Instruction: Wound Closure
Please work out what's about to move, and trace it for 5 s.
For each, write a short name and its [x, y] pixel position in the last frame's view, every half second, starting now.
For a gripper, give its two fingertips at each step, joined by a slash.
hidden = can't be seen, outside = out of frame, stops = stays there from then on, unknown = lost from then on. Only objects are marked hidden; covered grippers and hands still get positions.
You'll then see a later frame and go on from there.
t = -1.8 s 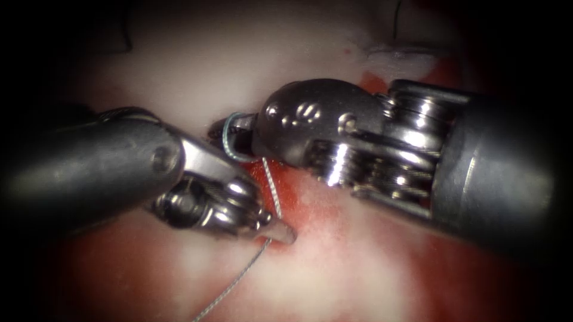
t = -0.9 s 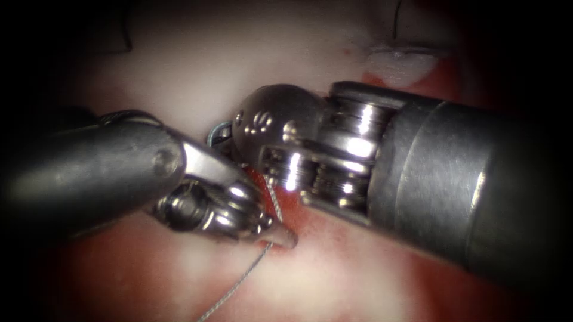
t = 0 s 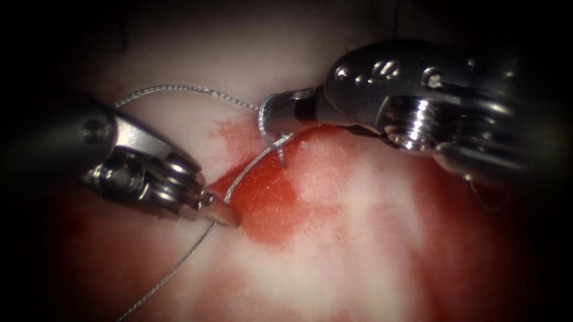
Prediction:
braided suture thread: [219, 170] [197, 139] [234, 124] [242, 131] [236, 138] [235, 149] [236, 155] [237, 153] [235, 137] [231, 132] [226, 128]
left gripper: [240, 217]/[236, 224] [207, 71]/[203, 77] [219, 18]/[215, 25] [233, 5]/[230, 11] [241, 7]/[238, 13] [258, 18]/[255, 24] [266, 25]/[263, 31] [266, 29]/[263, 36] [255, 41]/[253, 48] [235, 47]/[252, 73] [212, 52]/[253, 101]
right gripper: [262, 115]/[263, 103] [277, 174]/[273, 158] [299, 194]/[295, 185] [309, 208]/[305, 202] [302, 218]/[300, 211] [291, 242]/[289, 235] [289, 255]/[287, 248] [298, 260]/[290, 245] [325, 268]/[286, 214] [299, 258]/[275, 208] [260, 244]/[263, 210]

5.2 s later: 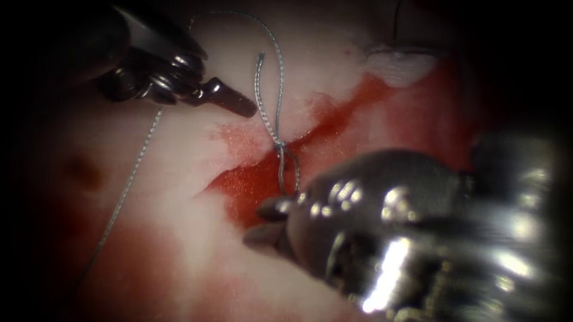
braided suture thread: [224, 127] [221, 121] [236, 106] [257, 116] [232, 126] [223, 133] [227, 141] [232, 143] [234, 141] [236, 139] [238, 137]
left gripper: [202, 54]/[253, 112] [175, 46]/[221, 92] [174, 35]/[171, 41] [186, 4]/[182, 10] [225, 13]/[222, 21] [185, 24]/[182, 34] [121, 64]/[183, 141] [116, 73]/[193, 166] stops
right gripper: [244, 238]/[258, 210] [286, 228]/[311, 168] [311, 170]/[331, 123] [342, 100]/[357, 60] [323, 137]/[339, 77] [318, 169]/[327, 113] [317, 220]/[320, 189] [318, 239]/[321, 177] [301, 230]/[304, 165] [280, 215]/[283, 158] [268, 189]/[270, 159]

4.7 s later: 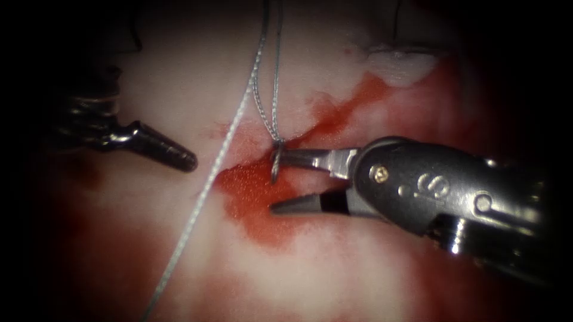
braided suture thread: [236, 139] [239, 136] [228, 139] [236, 145] [229, 142] [223, 139] [223, 139] [223, 142] [221, 145] [217, 144] [202, 125]
left gripper: [117, 70]/[194, 165] [119, 69]/[197, 164] [119, 68]/[197, 162] [121, 67]/[200, 163] [180, 87]/[229, 175] [267, 117]/[269, 193] [299, 149]/[300, 186] [307, 185]/[307, 198] [296, 191]/[294, 197] [276, 164]/[274, 170] [257, 66]/[255, 74]
right gripper: [271, 209]/[274, 156] [265, 175]/[267, 162] [266, 169]/[271, 157] [281, 192]/[286, 182] [285, 175]/[290, 174] [296, 157]/[300, 166] [300, 153]/[303, 164] [305, 150]/[309, 169] [331, 166]/[330, 166] [351, 185]/[350, 155] [307, 186]/[334, 123]

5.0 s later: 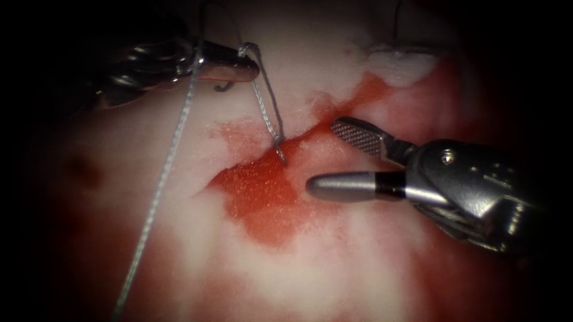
braided suture thread: [202, 125] [192, 128] [192, 130] [193, 130] [194, 132] [195, 136] [195, 139] [194, 139] [189, 142] [196, 145] [206, 145]
left gripper: [257, 66]/[255, 74] [260, 58]/[258, 67] [265, 63]/[262, 71] [267, 65]/[265, 73] [217, 82]/[223, 117] [134, 109]/[152, 188] [87, 97]/[150, 173] [184, 50]/[247, 123] [246, 44]/[272, 82] [293, 51]/[291, 59] [312, 60]/[309, 67]
right gripper: [307, 186]/[334, 123] [259, 159]/[287, 97] [218, 143]/[246, 80] [205, 140]/[231, 81] [238, 118]/[256, 71] [298, 78]/[307, 53] [315, 69]/[328, 43] [287, 91]/[310, 50] [264, 104]/[294, 52] [229, 119]/[266, 63] [197, 131]/[238, 77]

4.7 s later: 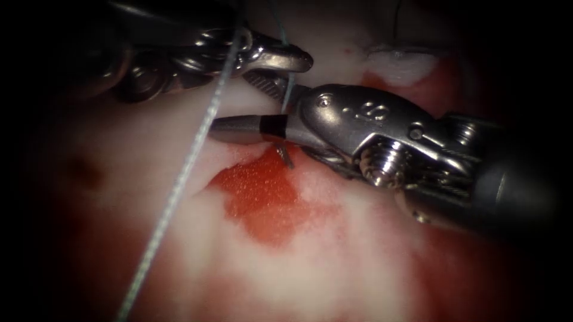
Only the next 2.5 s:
braided suture thread: [208, 145] [204, 145] [205, 145] [211, 161] [220, 188] [229, 215]
left gripper: [312, 59]/[309, 66] [312, 61]/[310, 68] [312, 63]/[310, 70] [271, 60]/[278, 94] [201, 53]/[223, 133] [131, 46]/[167, 173]
right gripper: [206, 128]/[245, 75] [192, 132]/[233, 79] [204, 104]/[221, 83] [230, 99]/[242, 78] [264, 108]/[286, 68] [298, 117]/[329, 58]

